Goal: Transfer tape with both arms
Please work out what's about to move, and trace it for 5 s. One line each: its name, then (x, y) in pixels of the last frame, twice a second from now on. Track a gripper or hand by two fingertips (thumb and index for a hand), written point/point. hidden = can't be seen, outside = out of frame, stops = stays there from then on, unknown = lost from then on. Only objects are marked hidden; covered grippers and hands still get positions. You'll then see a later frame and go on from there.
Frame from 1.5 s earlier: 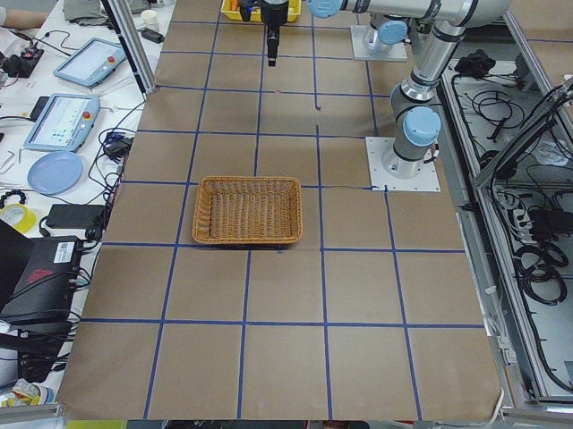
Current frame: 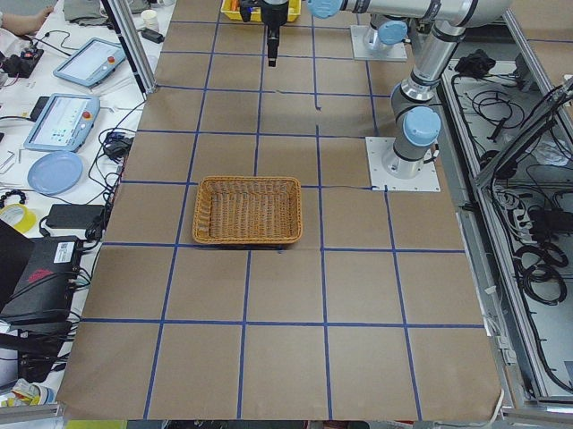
robot's right gripper: outside outside outside outside outside outside outside outside outside (286, 7)/(282, 6) outside

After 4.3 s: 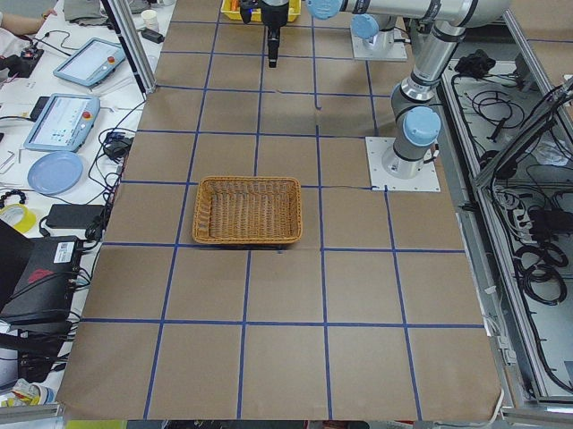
yellow tape roll: hidden hidden hidden hidden (261, 67) (255, 74) (245, 86) (242, 87) stops
robot's left gripper: (273, 68)/(273, 50) (273, 68)/(273, 50) (273, 68)/(273, 50) (273, 68)/(273, 50) (273, 68)/(273, 50) (272, 68)/(273, 50) (271, 68)/(272, 50) (270, 64)/(270, 46) (265, 63)/(266, 45) (244, 71)/(247, 52) (223, 83)/(227, 65)
robot's right gripper: (286, 4)/(280, 3) (282, 4)/(280, 3) outside (252, 12)/(251, 10) (255, 60)/(256, 57) (262, 84)/(263, 81) (244, 95)/(245, 92) (234, 95)/(235, 91) (235, 61)/(239, 50) (259, 9)/outside outside

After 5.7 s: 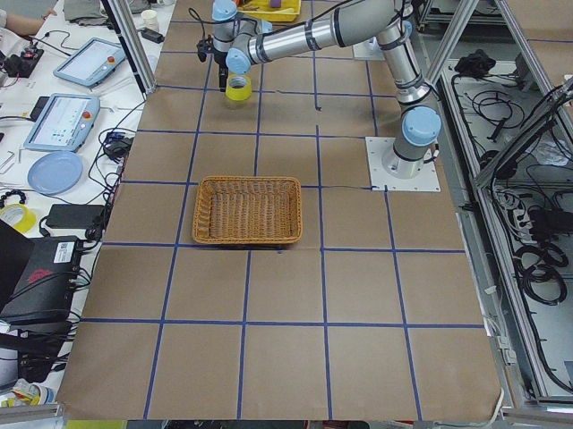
yellow tape roll: (238, 87) (236, 89) (230, 94) (224, 100) (220, 116) (226, 162) (231, 199) (233, 204) (236, 209) stops
robot's left gripper: (223, 92)/(224, 76) (234, 100)/(233, 86) (237, 100)/(236, 95) (229, 101)/(228, 97) (220, 130)/(220, 125) (228, 184)/(228, 179) (229, 216)/(230, 211) (231, 220)/(233, 211) (225, 205)/(231, 182) (225, 138)/(230, 118) (248, 83)/(250, 66)

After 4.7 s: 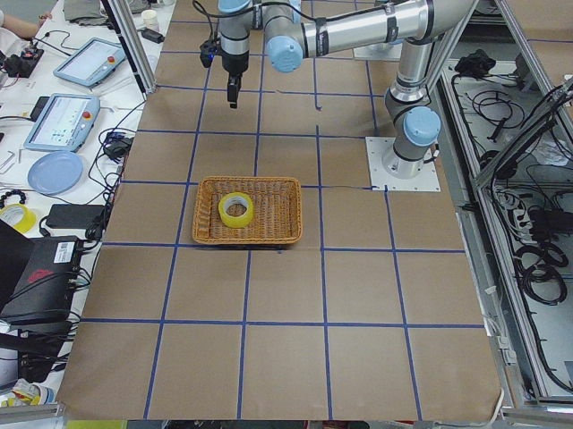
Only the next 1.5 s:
person's hand: (47, 13)/(52, 18) (49, 8)/(56, 11) (50, 5)/(58, 7) (51, 4)/(59, 6)
robot's left gripper: (233, 111)/(237, 92) (255, 76)/(257, 59) (259, 71)/(262, 54) (260, 72)/(262, 54)

